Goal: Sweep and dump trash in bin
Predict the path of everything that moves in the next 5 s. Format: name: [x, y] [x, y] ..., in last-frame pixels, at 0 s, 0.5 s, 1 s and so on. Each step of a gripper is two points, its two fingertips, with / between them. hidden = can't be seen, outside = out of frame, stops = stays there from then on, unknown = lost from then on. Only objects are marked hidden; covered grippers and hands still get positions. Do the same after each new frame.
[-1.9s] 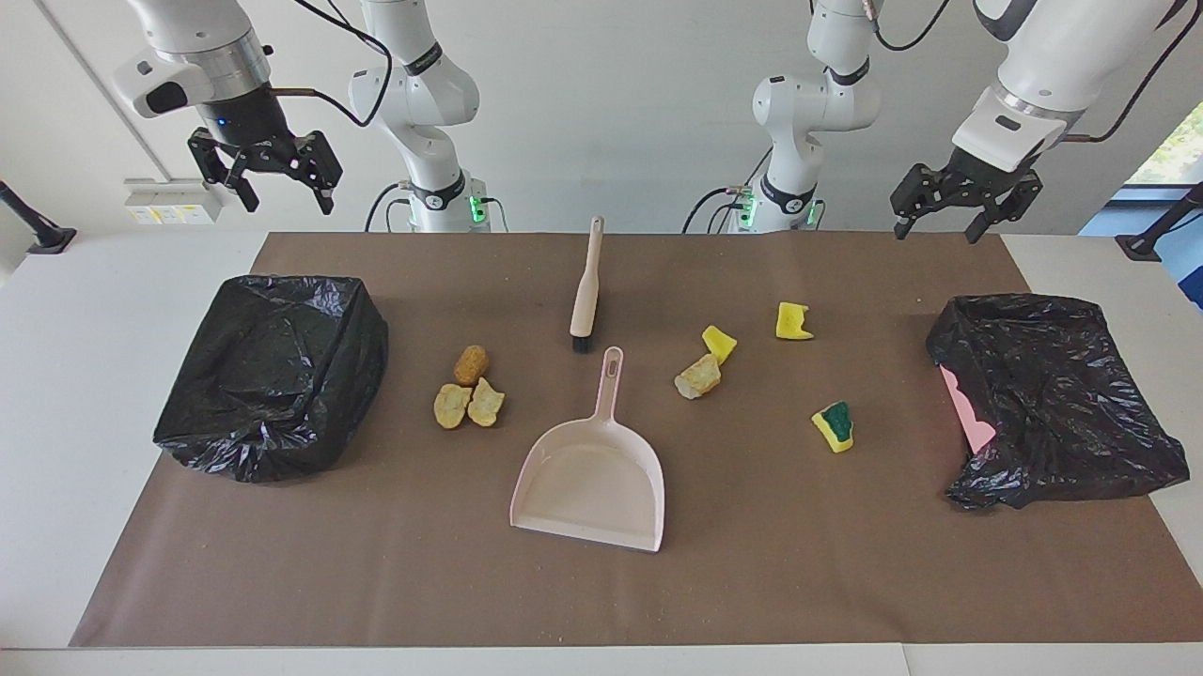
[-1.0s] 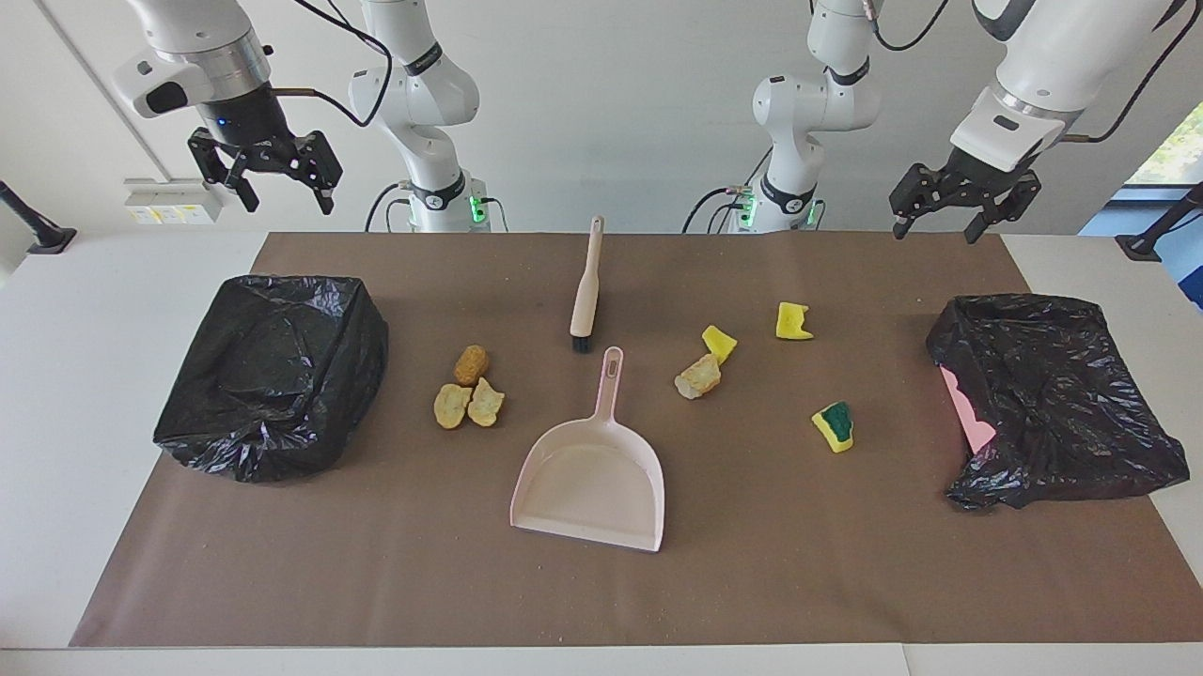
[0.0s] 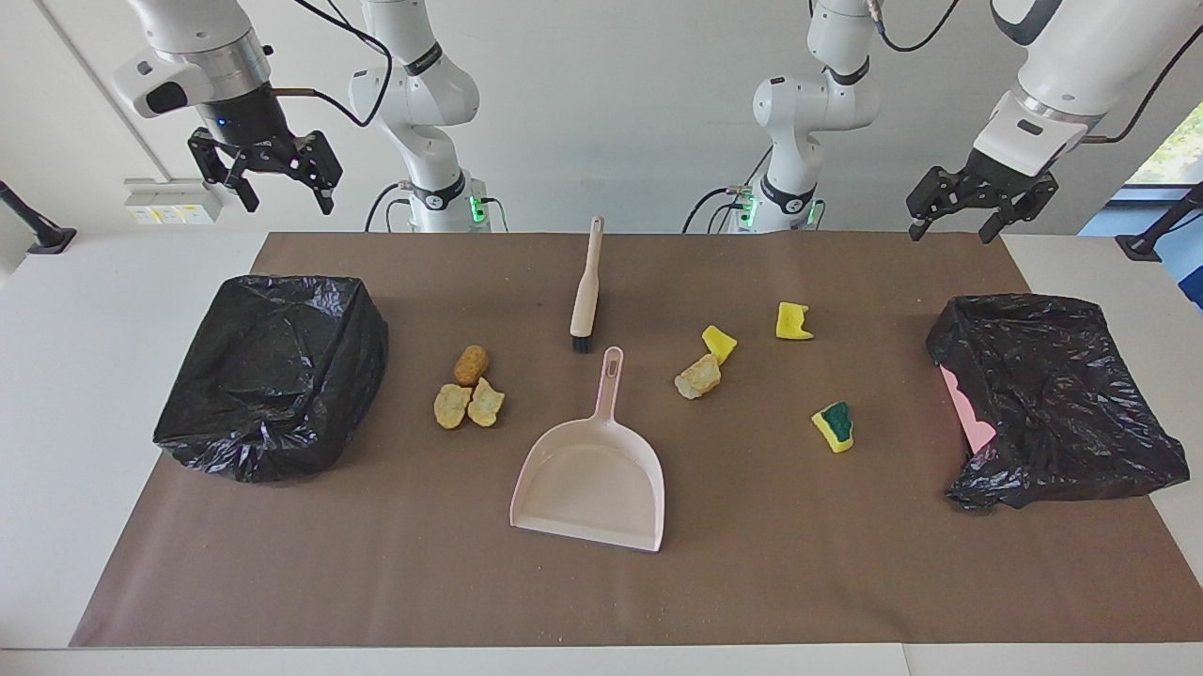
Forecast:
beige hand brush: [586, 291] [586, 291] [586, 291] [586, 291] [586, 291] [586, 291] [586, 291] [586, 291] [588, 291] [588, 291] [629, 275]
robot's left gripper: [917, 235]/[982, 236] [880, 238]/[942, 238] [749, 246]/[805, 247] [660, 245]/[710, 246] [599, 256]/[644, 256] [579, 265]/[622, 266] [580, 263]/[623, 264] [583, 253]/[625, 254] [588, 255]/[619, 257] [596, 256]/[608, 257] [637, 226]/[650, 225]
robot's right gripper: [257, 208]/[327, 210] [257, 208]/[327, 210] [257, 208]/[327, 210] [257, 208]/[327, 210] [257, 208]/[327, 210] [257, 208]/[327, 210] [257, 208]/[327, 210] [257, 209]/[328, 209] [286, 229]/[355, 229] [299, 239]/[367, 239] [302, 234]/[370, 234]

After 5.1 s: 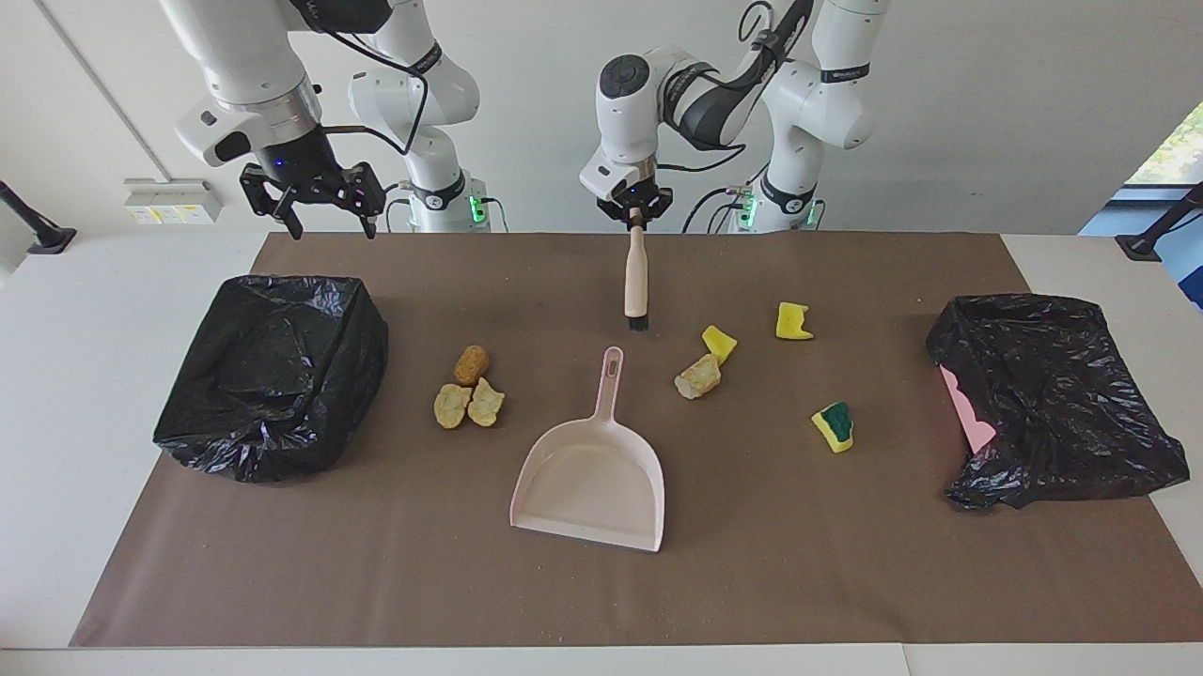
beige hand brush: [635, 272] [759, 267] [792, 257] [805, 260] [792, 287] [746, 312] [808, 336] [876, 369] [879, 375] [828, 370] [734, 350]
pink dustpan: [590, 469] [590, 469] [590, 469] [590, 469] [590, 469] [590, 468] [603, 461] [586, 375] [575, 341] [578, 335] [596, 346]
small yellow sponge piece: [720, 342] [720, 342] [720, 342] [720, 342] [720, 342] [684, 343] [677, 344] [677, 344] [677, 344] [677, 344] [659, 333]
notched yellow sponge piece: [793, 321] [793, 321] [793, 321] [793, 321] [785, 329] [726, 345] [732, 359] [735, 361] [735, 361] [734, 361] [701, 349]
green and yellow sponge piece: [833, 426] [833, 426] [833, 426] [833, 426] [833, 426] [833, 426] [833, 426] [833, 426] [833, 426] [790, 417] [699, 388]
tan bread chunk: [697, 377] [697, 377] [697, 377] [697, 377] [697, 377] [693, 377] [692, 377] [692, 377] [692, 377] [692, 377] [666, 371]
robot's left gripper: [652, 223]/[665, 221] [730, 223]/[742, 217] [762, 221]/[773, 213] [761, 248]/[771, 240] [734, 275]/[744, 269] [707, 285]/[718, 280] [782, 292]/[796, 290] [861, 324]/[876, 323] [856, 335]/[870, 336] [798, 330]/[812, 333] [750, 317]/[763, 321]
robot's right gripper: [303, 234]/[370, 235] [422, 286]/[484, 291] [546, 370]/[598, 379] [577, 373]/[628, 380] [579, 375]/[624, 382] [593, 382]/[615, 386] [577, 382]/[596, 378] [507, 311]/[522, 299] [488, 296]/[495, 282] [499, 302]/[507, 288] [518, 313]/[526, 300]

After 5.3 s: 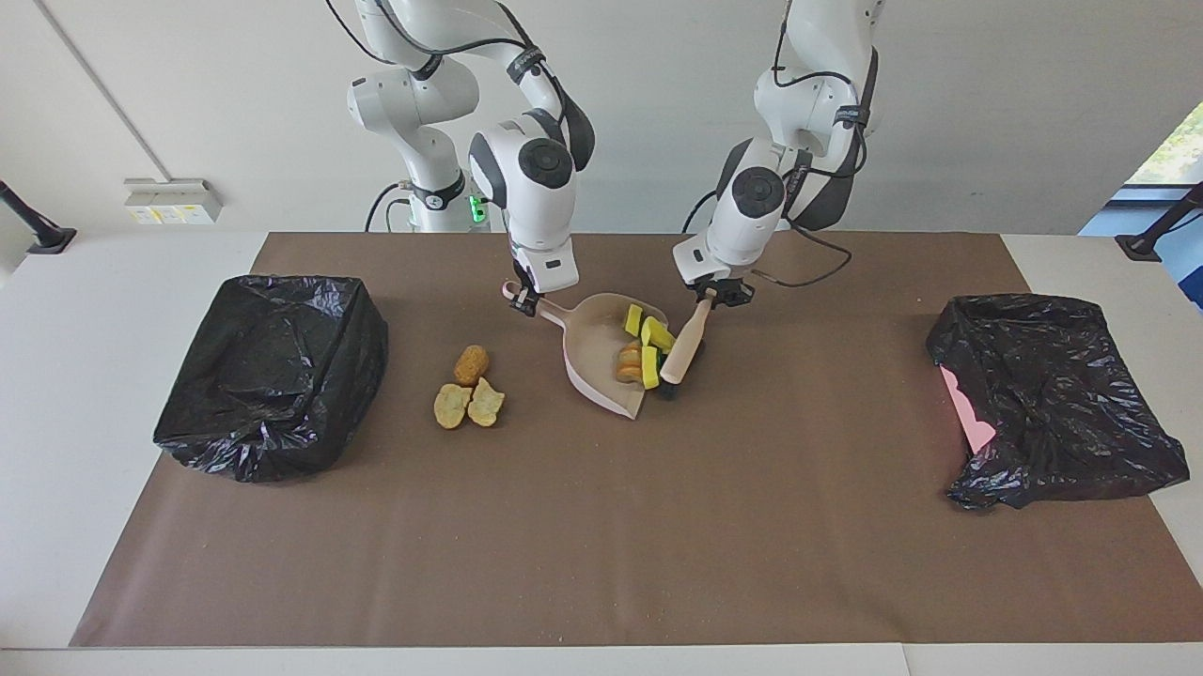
beige hand brush: [690, 334] [657, 313] [679, 293] [680, 274] [685, 275] [689, 277] [699, 288] [703, 306] [678, 310] [642, 306] [628, 296]
pink dustpan: [605, 349] [605, 349] [605, 349] [605, 349] [604, 350] [597, 353] [586, 350] [575, 343] [576, 344] stops
small yellow sponge piece: [635, 319] [608, 313] [609, 312] [609, 312] [607, 312] [599, 314] [585, 312] [572, 307] [573, 308] [580, 312] [583, 314]
notched yellow sponge piece: [658, 334] [623, 324] [624, 325] [624, 325] [622, 326] [616, 329] [604, 325] stops
green and yellow sponge piece: [654, 366] [622, 354] [648, 359] [654, 359] [655, 361] [658, 368] [658, 371] [656, 370] [646, 371] [628, 373] [619, 374]
tan bread chunk: [632, 362] [590, 347] [590, 347] [590, 347] [588, 349] [580, 353] [569, 351] [561, 346] [563, 347] stops
robot's left gripper: [704, 303]/[715, 308] [653, 279]/[666, 283] [674, 246]/[687, 247] [664, 229]/[677, 227] [670, 229]/[683, 226] [672, 235]/[684, 233] [675, 243]/[687, 241] [688, 268]/[700, 268] [682, 274]/[694, 276] [652, 271]/[664, 273] [624, 252]/[636, 256]
robot's right gripper: [530, 314]/[537, 301] [530, 314]/[537, 301] [530, 314]/[537, 301] [530, 314]/[537, 301] [530, 314]/[538, 301] [522, 319]/[530, 306] [507, 321]/[515, 307] [485, 329]/[489, 314] [504, 330]/[508, 315] stops

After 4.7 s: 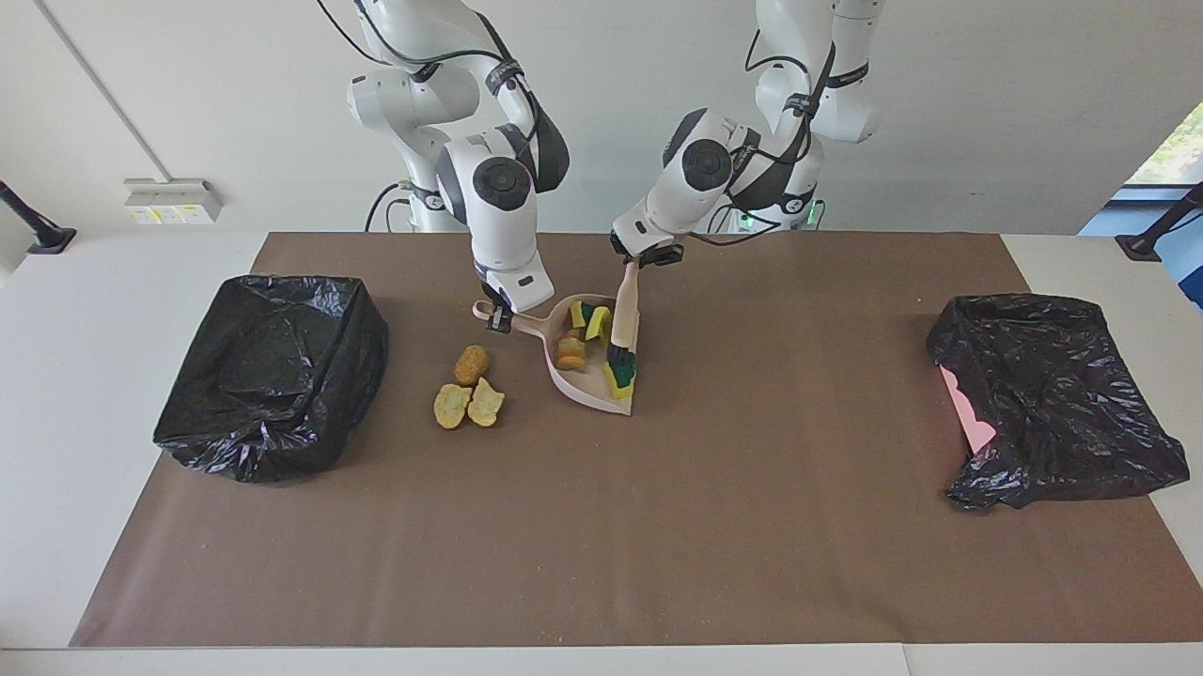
beige hand brush: [626, 304] [630, 289] [669, 282] [640, 259] [627, 253] [622, 257] stops
pink dustpan: [583, 349] [583, 349] [539, 349] [405, 340] [281, 324] [195, 310] [178, 311] [146, 306] [178, 297] [328, 337] [483, 400]
small yellow sponge piece: [583, 314] [583, 314] [541, 308] [418, 295] [301, 281] [241, 272] [299, 284] [316, 289] stops
notched yellow sponge piece: [598, 323] [598, 323] [558, 321] [432, 311] [315, 298] [254, 291] [308, 307] [321, 312] stops
green and yellow sponge piece: [620, 374] [618, 374] [575, 374] [436, 370] [323, 356] [296, 380] [285, 398] stops
tan bread chunk: [571, 351] [571, 351] [524, 349] [389, 336] [266, 319] [202, 308] [276, 331] [294, 338] stops
robot's left gripper: [627, 263]/[639, 267] [633, 242]/[645, 246] [660, 233]/[672, 235] [615, 215]/[627, 214] [604, 217]/[616, 216] [605, 224]/[617, 223] [598, 225]/[628, 226] [626, 222]/[675, 225] [714, 226]/[772, 231] [820, 248]/[884, 253] [862, 248]/[929, 253]
robot's right gripper: [505, 330]/[510, 316] [505, 330]/[510, 316] [457, 322]/[464, 306] [328, 288]/[344, 273] [166, 264]/[184, 250] [78, 250]/[96, 237] [60, 264]/[72, 248] [32, 267]/[40, 250] [54, 207]/[75, 195] [264, 250]/[288, 244] [452, 301]/[473, 299]

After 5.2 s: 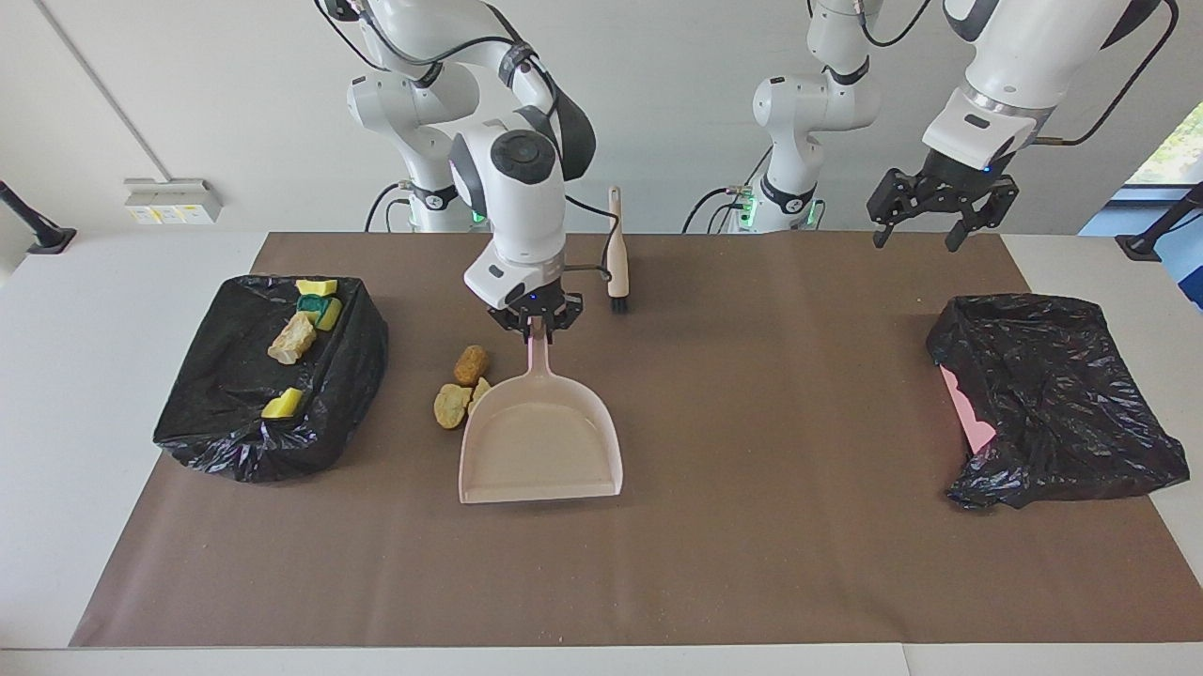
beige hand brush: [617, 255] [617, 255] [617, 255] [617, 255] [617, 255] [617, 255] [617, 255] [617, 255] [617, 255] [617, 254] [561, 249]
pink dustpan: [539, 428] [625, 454] stops
robot's left gripper: [879, 242]/[946, 245] [903, 234]/[968, 234] [904, 230]/[970, 230] [919, 229]/[984, 227] [947, 223]/[1011, 222] [936, 220]/[1001, 220] [918, 222]/[983, 224] [784, 284]/[845, 290] [665, 338]/[719, 343] [624, 353]/[675, 359] [617, 370]/[665, 376]
robot's right gripper: [521, 336]/[541, 336] [628, 368]/[647, 368] [627, 373]/[655, 375] [600, 373]/[652, 375] [582, 282]/[637, 283] [588, 226]/[636, 224] [599, 217]/[642, 215] [599, 212]/[640, 211] [612, 213]/[627, 212] [611, 212]/[623, 211] [558, 200]/[570, 201]

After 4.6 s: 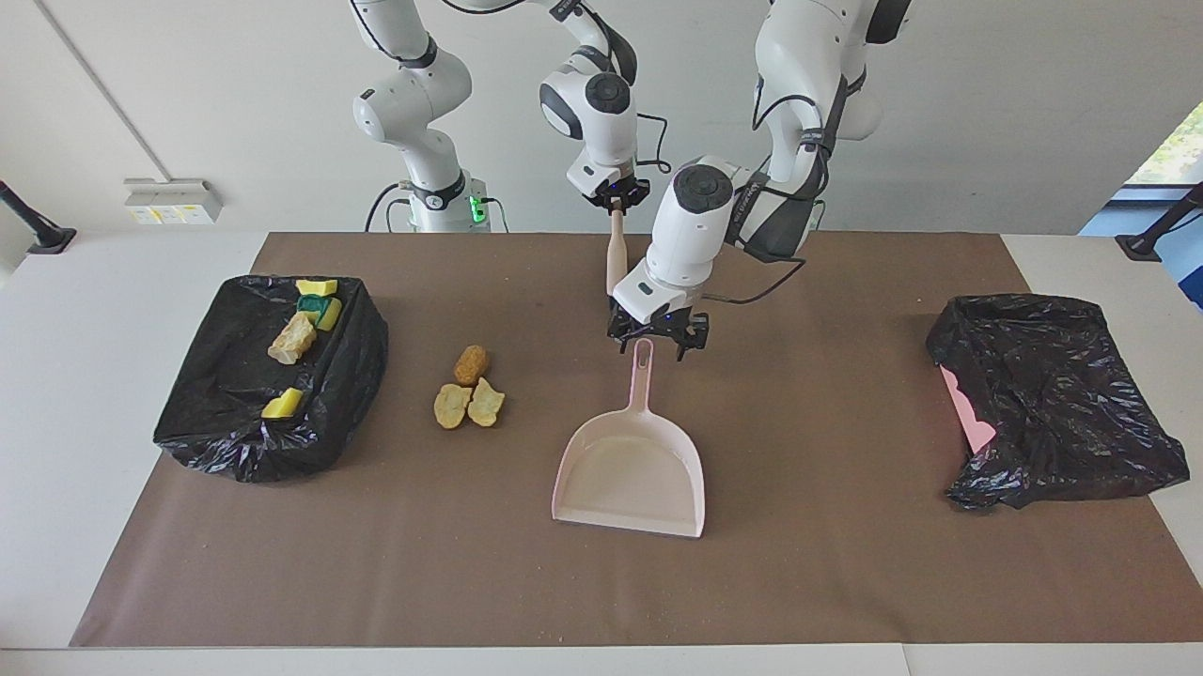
beige hand brush: [617, 253] [539, 248] [447, 284] [433, 336] [448, 357] [448, 355] [423, 365] [459, 368] [524, 350] [533, 336] [485, 336]
pink dustpan: [630, 460] [630, 460] [625, 460] [627, 449] [620, 403] [625, 375] stops
round brown bread piece: [472, 364] [472, 364] [472, 364] [472, 364] [475, 363] [516, 353] [534, 350] [532, 351] [565, 343] [586, 339] [589, 337]
oval pale bread piece: [451, 404] [451, 404] [451, 404] [451, 404] [448, 409] [488, 408] [491, 407] [495, 406] [557, 391] [592, 382] [588, 380]
jagged pale bread piece: [485, 402] [485, 402] [485, 402] [485, 402] [487, 402] [524, 397] [527, 396] [530, 396] [581, 373] [615, 357] [618, 354]
robot's left gripper: [621, 361]/[672, 368] [618, 371]/[660, 377] [626, 374]/[643, 377] [651, 360]/[668, 366] [678, 328]/[691, 340] [698, 318]/[705, 332] stops
robot's right gripper: [602, 208]/[614, 207] [536, 202]/[549, 203] [440, 233]/[454, 233] [416, 283]/[430, 283] [428, 306]/[442, 305] [453, 294]/[467, 292] [405, 319]/[420, 318] [467, 308]/[480, 305] [542, 287]/[555, 283] [506, 270]/[520, 266] [444, 278]/[458, 276]

